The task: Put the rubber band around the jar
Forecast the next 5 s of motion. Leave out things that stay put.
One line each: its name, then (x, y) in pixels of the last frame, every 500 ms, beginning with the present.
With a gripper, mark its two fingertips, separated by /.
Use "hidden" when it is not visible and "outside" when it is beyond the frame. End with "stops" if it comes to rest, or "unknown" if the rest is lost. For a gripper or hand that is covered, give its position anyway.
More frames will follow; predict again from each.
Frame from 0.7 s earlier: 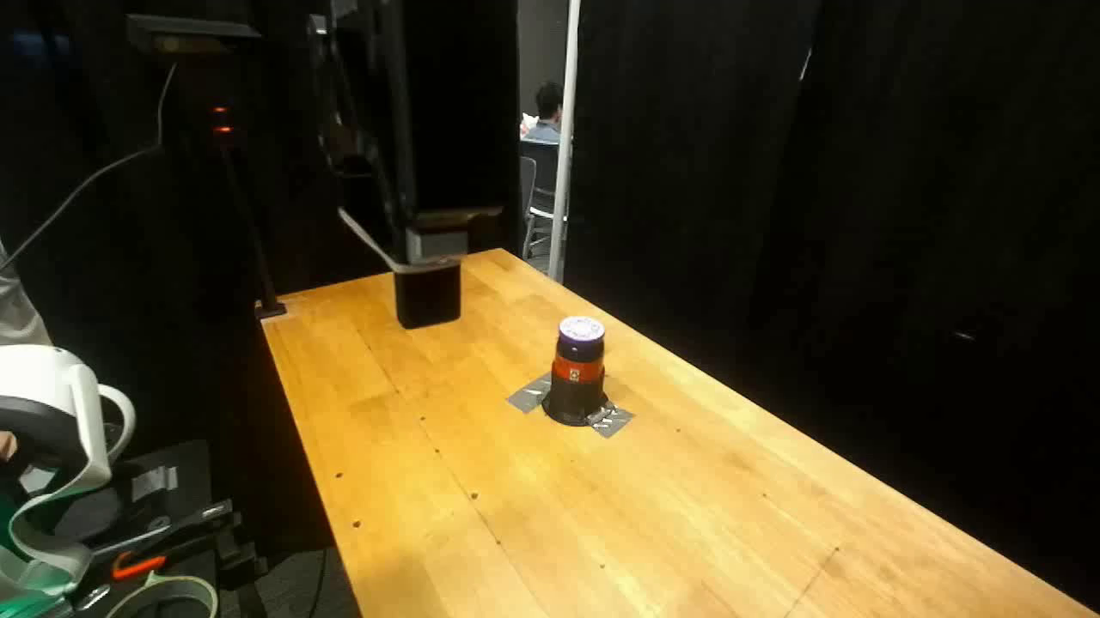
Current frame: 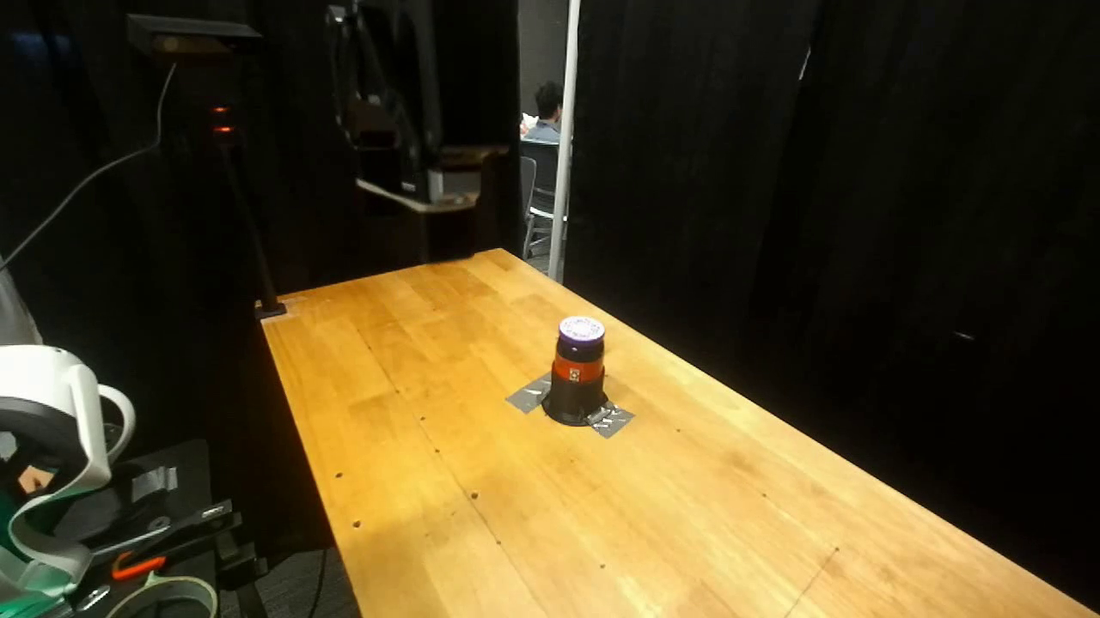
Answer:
rubber band: (421, 189) (474, 200) (527, 211) (570, 261) (588, 294) (594, 313) (597, 327) (587, 334) (570, 341) (558, 348) (551, 348)
gripper: (448, 262)/(388, 222) (478, 185)/(426, 184) (555, 229)/(506, 219) (596, 285)/(550, 267) (610, 319)/(567, 295) (615, 341)/(574, 316) (619, 356)/(578, 330) (605, 366)/(567, 336) (585, 377)/(550, 341) (559, 387)/(540, 367) (548, 371)/(548, 371)

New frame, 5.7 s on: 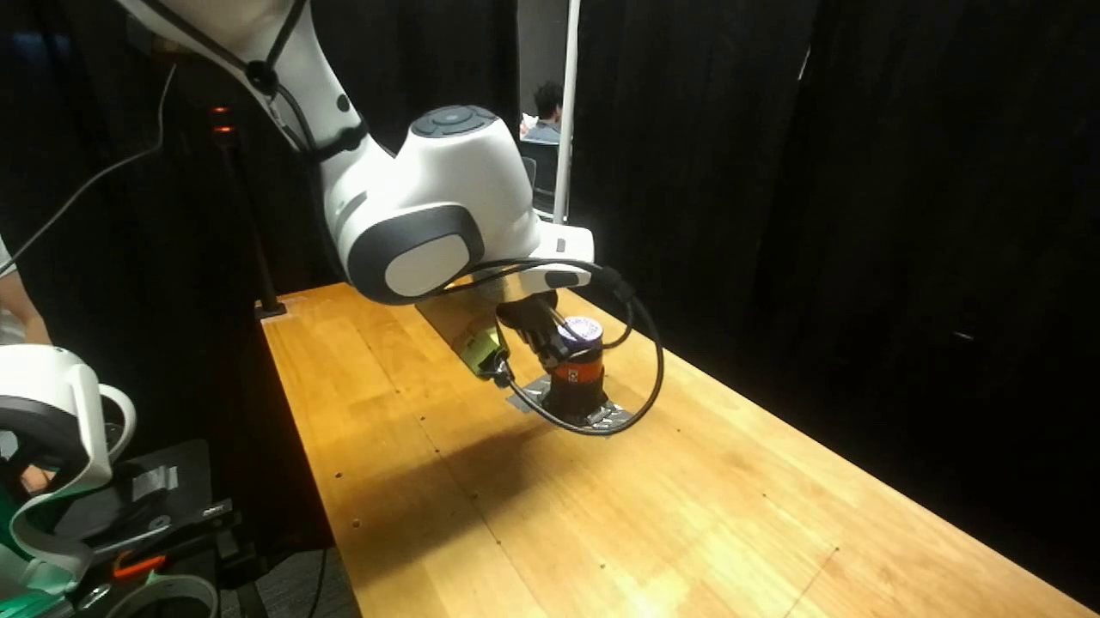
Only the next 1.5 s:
gripper: (550, 366)/(549, 365) (547, 349)/(547, 348) (554, 351)/(553, 351) (555, 338)/(555, 338)

